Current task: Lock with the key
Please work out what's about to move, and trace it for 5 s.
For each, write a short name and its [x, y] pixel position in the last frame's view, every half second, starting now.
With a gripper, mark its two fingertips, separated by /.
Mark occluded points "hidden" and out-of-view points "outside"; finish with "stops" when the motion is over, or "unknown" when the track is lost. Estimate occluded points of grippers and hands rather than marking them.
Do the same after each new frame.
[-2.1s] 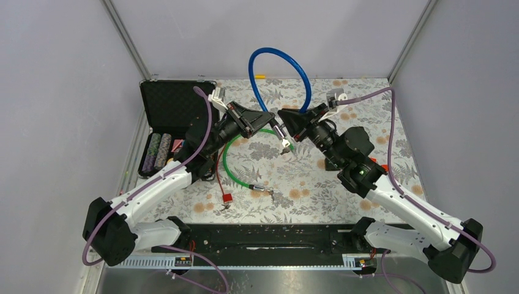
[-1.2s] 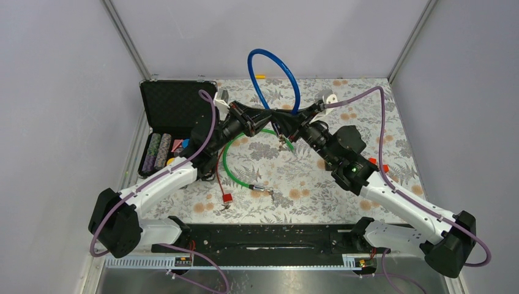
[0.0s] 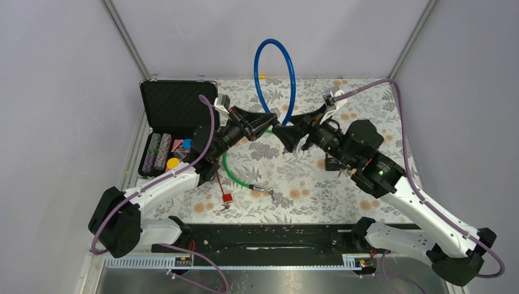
blue cable lock: [275, 84] [272, 80] [271, 78] [269, 71] [270, 68] [269, 66] [268, 65] [263, 63] [261, 71] [271, 93] [261, 97]
silver keys of blue lock: [289, 141] [289, 140] [287, 137] [287, 128] [284, 126] [284, 125] [283, 125] [285, 127] [286, 121] [276, 110] [261, 104]
robot's left gripper: [276, 115]/[276, 114] [274, 110]/[274, 109] [273, 107]/[273, 106] [270, 101]/[270, 100] [267, 96]/[267, 95] [268, 95]/[267, 94] [267, 95]/[267, 94] [260, 92]/[260, 91] [255, 93]/[256, 92] [255, 112]/[256, 111] [250, 110]/[251, 109]
robot's right gripper: [273, 128]/[288, 117] [284, 137]/[290, 134] [281, 135]/[285, 133] [282, 125]/[287, 120] [277, 137]/[295, 116] [280, 130]/[292, 119] [280, 119]/[280, 119] [284, 125]/[284, 125] [290, 123]/[290, 123] [278, 105]/[278, 105] [262, 103]/[262, 103]

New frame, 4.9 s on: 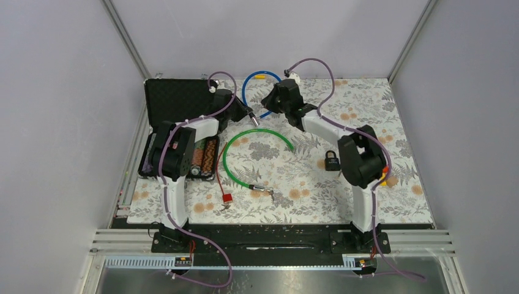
green cable lock: [254, 158] [254, 158] [254, 158] [254, 158] [254, 158] [254, 158] [254, 158] [256, 159] [271, 157] [270, 140] [271, 137]
silver keys of blue lock: [261, 104] [257, 106] [256, 114] [255, 117] hidden [255, 117] stops
silver keys of green lock: [272, 194] [272, 194] [272, 194] [272, 194] [272, 194] [272, 194] [272, 194] [260, 200] [273, 198] [266, 182] [263, 183]
robot's left gripper: [250, 111]/[251, 110] [247, 112]/[249, 110] [241, 115]/[252, 110] [234, 120]/[249, 113] [221, 135]/[238, 128] [196, 147]/[214, 138] [176, 154]/[193, 145] [172, 156]/[190, 146] [174, 157]/[192, 147] [208, 151]/[227, 149] [246, 147]/[259, 155]
robot's right gripper: [263, 101]/[263, 101] [258, 100]/[259, 101] [258, 106]/[266, 109] [271, 114]/[289, 109] [251, 157]/[263, 144] [236, 165]/[249, 162] [229, 177]/[240, 174] [229, 176]/[231, 175] [246, 167]/[246, 167] [254, 133]/[254, 133] [260, 128]/[260, 128]

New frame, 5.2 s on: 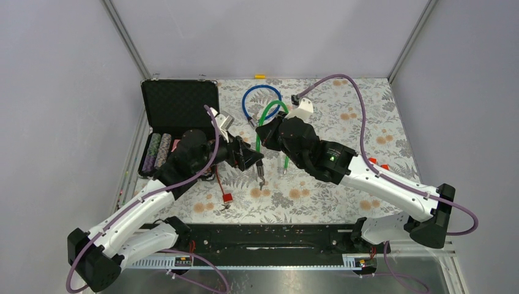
green cable lock: [272, 136] [271, 137] [271, 134] [245, 104] [246, 99] [246, 96] [257, 91] [282, 86] [310, 84] stops
silver keys of green lock: [262, 184] [259, 183] [256, 181] [244, 153] [238, 151] [241, 151] [250, 151] [269, 151] [290, 149] stops
robot's left gripper: [251, 146]/[263, 154] [256, 144]/[266, 151] [261, 147]/[262, 148] [243, 122]/[245, 124] [235, 116]/[237, 118] [236, 117]/[238, 119] [241, 116]/[243, 118] [268, 114]/[269, 116] [286, 113]/[286, 115] [288, 115]/[287, 117] [287, 110]/[287, 113]
robot's right gripper: [259, 129]/[259, 129] [259, 129]/[259, 129] [257, 127]/[263, 129] [282, 134]/[300, 136] [269, 126]/[290, 124] [257, 121]/[268, 120] [262, 122]/[263, 123] [290, 111]/[290, 111] [320, 106]/[321, 105] [314, 102]/[314, 102] [314, 102]/[315, 102]

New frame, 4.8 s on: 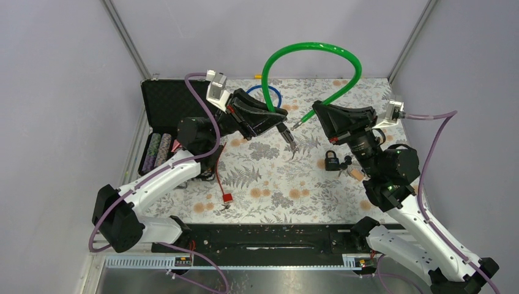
green cable lock: [309, 88] [310, 85] [311, 83] [305, 82] [296, 84] [282, 89] [284, 86] [302, 82] [302, 78] stops
silver keys of green lock: [294, 149] [296, 146] [298, 145] [294, 145] [289, 144] [289, 146] [288, 148] [289, 149] [288, 146] [289, 142] [288, 139]
robot's left gripper: [287, 113]/[287, 115] [290, 108]/[289, 110] [289, 103]/[289, 104] [288, 98]/[288, 98] [291, 97]/[290, 97] [292, 105]/[292, 104] [292, 107]/[292, 105] [289, 106]/[289, 105] [287, 100]/[286, 100] [289, 99]/[288, 98] [285, 96]/[285, 96]
robot's right gripper: [315, 102]/[315, 101] [314, 101]/[314, 100] [316, 103]/[317, 102] [310, 106]/[310, 105] [306, 109]/[307, 108] [292, 115]/[293, 113] [292, 113]/[293, 112] [293, 118]/[298, 113] [289, 138]/[301, 121] [283, 140]/[287, 132] [283, 136]/[283, 136]

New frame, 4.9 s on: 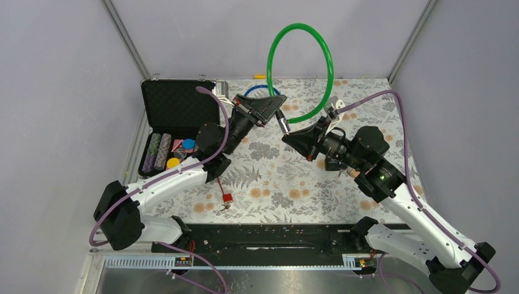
green cable lock: [299, 76] [294, 81] [291, 84] [286, 83] [295, 97] [298, 119] [307, 127] stops
silver keys of green lock: [288, 139] [289, 139] [291, 142] [294, 139] [302, 123] [307, 117] [306, 118] [302, 132] stops
robot's left gripper: [285, 96]/[285, 95] [278, 102]/[279, 101] [276, 108]/[277, 107] [253, 93]/[254, 93] [271, 107]/[273, 106] [285, 131]/[287, 131] [289, 133]/[293, 132] [275, 129]/[286, 127] [243, 116]/[266, 114] [201, 127]/[226, 122] [186, 134]/[210, 128]
robot's right gripper: [283, 136]/[283, 136] [286, 136]/[286, 136] [288, 139]/[288, 139] [288, 150]/[288, 150] [300, 130]/[300, 130] [307, 113]/[307, 113] [306, 116]/[306, 116] [301, 123]/[307, 130] [287, 121]/[300, 131] [231, 170]/[250, 169] [221, 200]/[239, 193]

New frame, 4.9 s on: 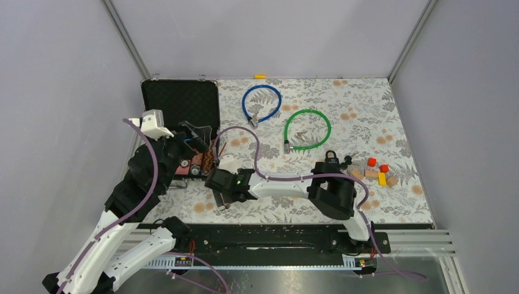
red cable padlock: [223, 178] [222, 177] [235, 168] [244, 152] [250, 146] [253, 142] [254, 139] [255, 137] [262, 126] [267, 121] [268, 121]
small keys of red padlock: [225, 207] [228, 206] hidden hidden hidden hidden [241, 177] [241, 178] [249, 167] [253, 162] [253, 162]
robot's left gripper: [186, 132]/[210, 126] [185, 137]/[210, 131] [181, 136]/[206, 130] [211, 141]/[230, 135] [239, 145]/[247, 142] [245, 140]/[246, 140] [253, 137]/[253, 137] [255, 139]/[256, 139] [245, 134]/[256, 149] [251, 147]/[259, 157] [255, 147]/[260, 155]
robot's right gripper: [222, 199]/[240, 192] [225, 199]/[233, 195] [239, 192]/[246, 189] [244, 174]/[252, 172] [245, 167]/[253, 166] [243, 169]/[264, 163] [252, 134]/[268, 135] [246, 126]/[253, 128] [250, 120]/[250, 120] [260, 112]/[260, 112] [260, 113]/[260, 113]

